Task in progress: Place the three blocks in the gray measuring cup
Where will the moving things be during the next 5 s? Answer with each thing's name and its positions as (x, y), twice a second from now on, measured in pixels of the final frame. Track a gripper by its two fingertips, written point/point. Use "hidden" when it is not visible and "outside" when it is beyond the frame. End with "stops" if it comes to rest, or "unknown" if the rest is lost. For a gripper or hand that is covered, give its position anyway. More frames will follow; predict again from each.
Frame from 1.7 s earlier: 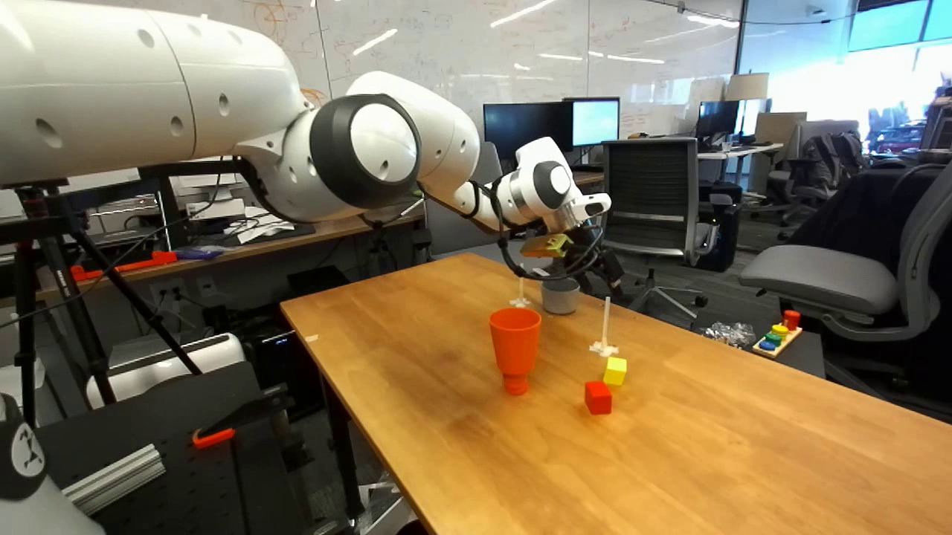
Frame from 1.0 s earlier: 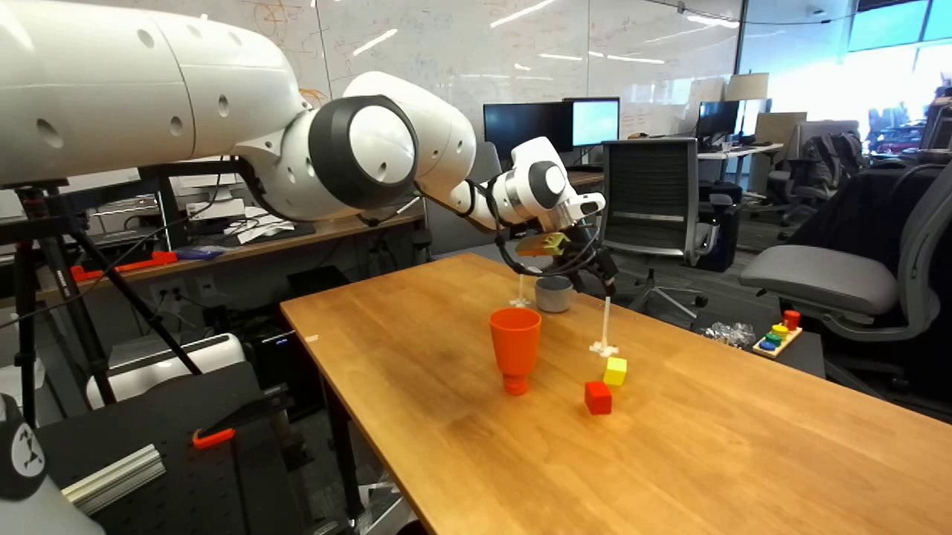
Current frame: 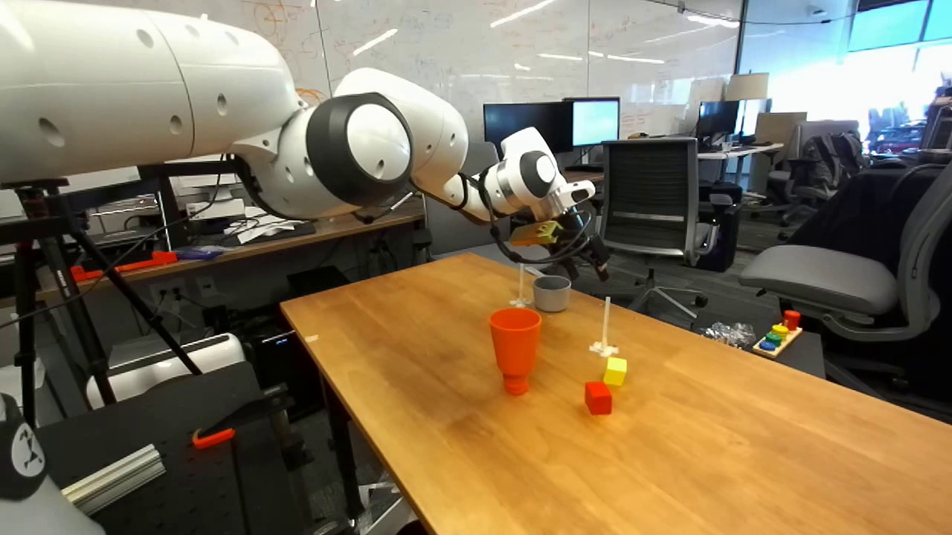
gray measuring cup: (552, 294) (552, 294) (552, 294) (552, 294) (552, 294) (562, 294) (573, 291) (571, 291) (566, 290) stops
gripper: (606, 279)/(578, 279) (600, 263)/(572, 264) (593, 266)/(566, 266) (584, 276)/(557, 274) (588, 287)/(562, 283) (590, 299)/(577, 296) (590, 297)/(587, 297) (588, 297)/(585, 296) (584, 295)/(581, 294) stops

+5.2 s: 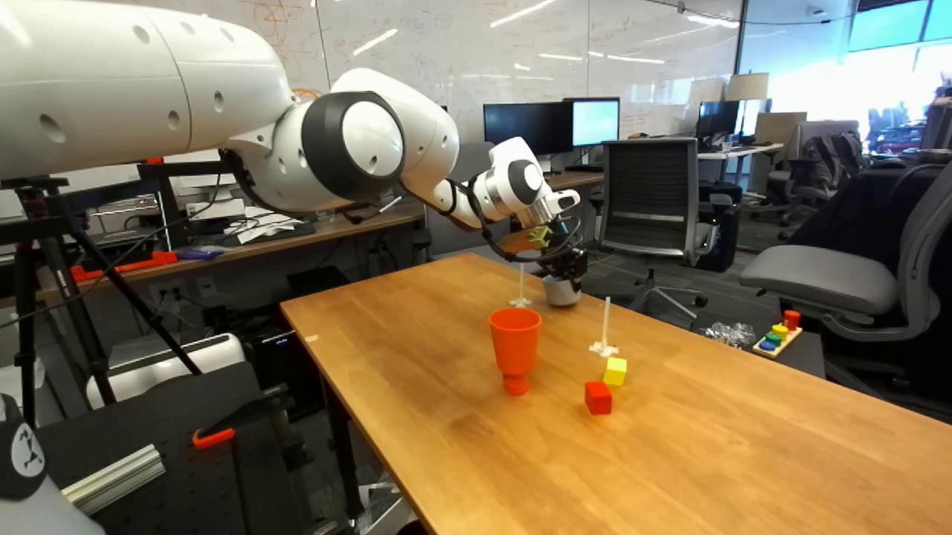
gray measuring cup: (561, 288) (555, 282) (550, 276) (539, 270) (518, 264) (498, 258) (486, 276) (497, 294) (507, 294) (506, 291) (507, 281)
gripper: (580, 290)/(577, 290) (581, 281)/(578, 281) (571, 271)/(568, 272) (556, 264)/(553, 265) (540, 252)/(538, 252) (513, 244)/(511, 245) (500, 265)/(497, 266) (515, 294)/(512, 294) (530, 290)/(526, 290) (524, 283)/(520, 284) (523, 272)/(520, 272)

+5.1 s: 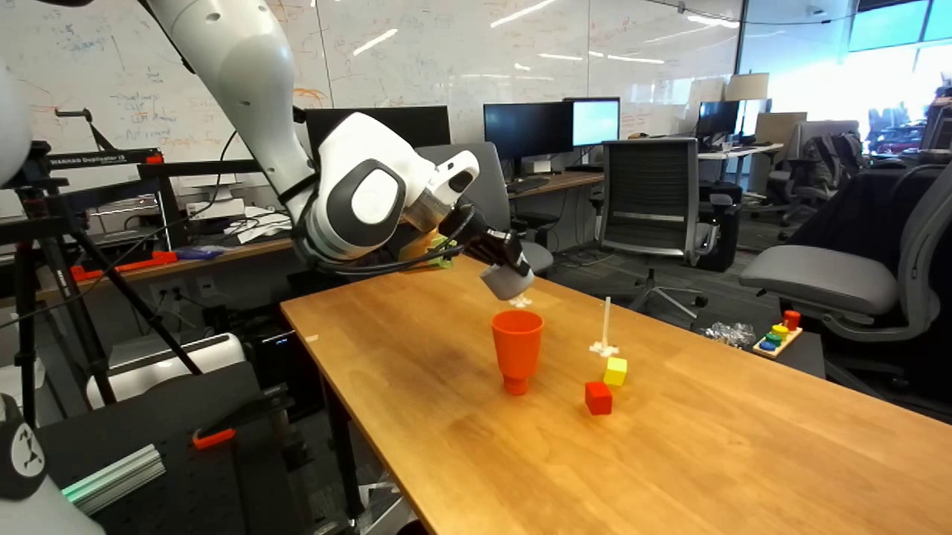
gray measuring cup: (507, 279) (515, 281) (521, 296) (531, 316) stops
gripper: (524, 271)/(521, 272) (533, 274)/(530, 274) (540, 293)/(536, 292) (552, 322)/(549, 321) (561, 325)/(546, 320) (567, 311)/(535, 303) (565, 271)/(533, 268) (620, 268)/(584, 267) (667, 296)/(622, 292) (657, 317)/(611, 303) (614, 347)/(573, 327)

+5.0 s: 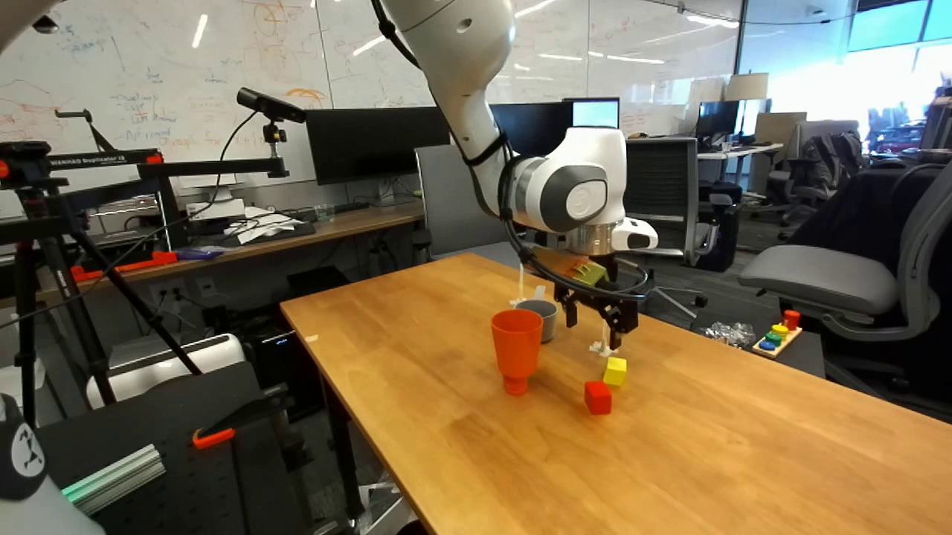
yellow block: (614, 372) (614, 372) (614, 372) (614, 372) (614, 372) (614, 372) (614, 371) (613, 370) (612, 369) (599, 356) (573, 311)
gripper: (614, 347)/(573, 327) (629, 348)/(586, 333) (658, 351)/(606, 346) (656, 360)/(602, 361) (616, 356)/(576, 354) (626, 351)/(577, 347) (638, 363)/(586, 358) (636, 379)/(601, 374) (630, 377)/(610, 373) (616, 367)/(598, 364) (589, 316)/(572, 314)

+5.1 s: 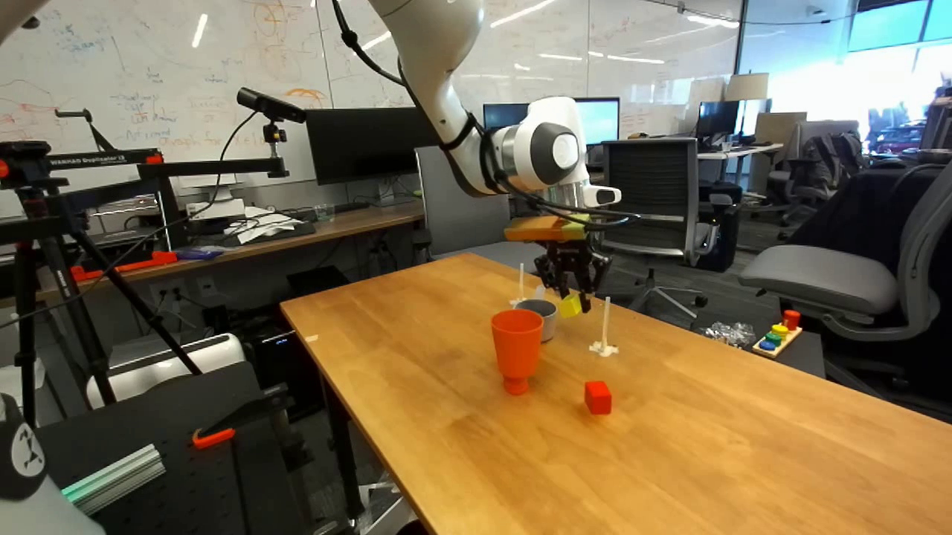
yellow block: (570, 305) (560, 294) (549, 300) (544, 313) (543, 317) (543, 317) (543, 317) (543, 317) hidden hidden hidden
gripper: (586, 311)/(570, 309) (575, 292)/(560, 291) (564, 296)/(550, 295) (570, 297)/(537, 294) (588, 293)/(548, 290) (629, 313)/(584, 309) (637, 354)/(600, 338) (619, 384)/(596, 355) (601, 400)/(585, 367) (591, 409)/(580, 383) (591, 409)/(580, 384)

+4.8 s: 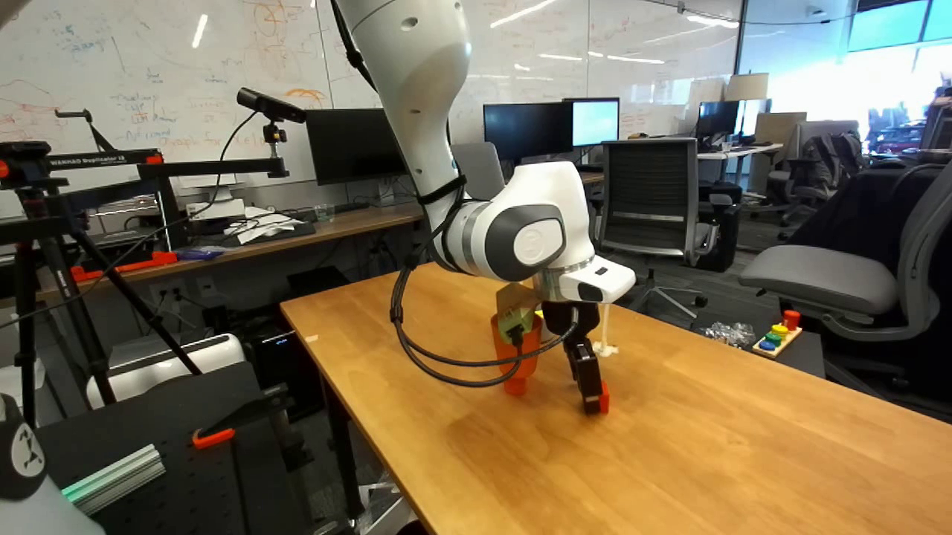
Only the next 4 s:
red block: (598, 397) (595, 393) (596, 374) (598, 352) (599, 330) (569, 300) (559, 283) (555, 290) (546, 303)
gripper: (592, 410)/(579, 380) (589, 406)/(583, 392) (586, 399)/(579, 386) (594, 372)/(586, 360) (595, 342)/(586, 333) (563, 311)/(553, 305) (559, 291)/(548, 287) (555, 300)/(543, 297) (547, 305)/(528, 302)

